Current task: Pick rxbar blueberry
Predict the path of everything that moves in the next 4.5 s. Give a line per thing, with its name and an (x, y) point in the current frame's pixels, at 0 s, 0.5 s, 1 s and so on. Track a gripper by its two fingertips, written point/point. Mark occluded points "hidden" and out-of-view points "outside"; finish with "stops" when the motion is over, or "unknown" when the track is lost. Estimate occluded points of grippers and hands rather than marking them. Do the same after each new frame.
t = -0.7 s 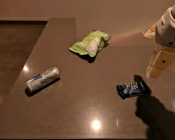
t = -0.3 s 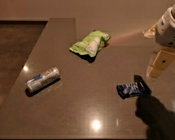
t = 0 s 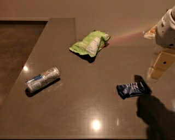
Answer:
blue rxbar blueberry bar: (133, 90) (133, 90) (133, 90) (133, 90) (133, 91) (133, 92) (132, 91) (127, 83) (123, 76) (119, 70)
robot gripper: (144, 37)/(151, 81) (145, 50)/(154, 94) (140, 60)/(152, 104) (132, 69)/(147, 113) (129, 78)/(140, 110) (129, 85)/(135, 103) (129, 85)/(133, 98) (125, 77)/(128, 87) (121, 69)/(124, 75) (119, 64)/(121, 68)

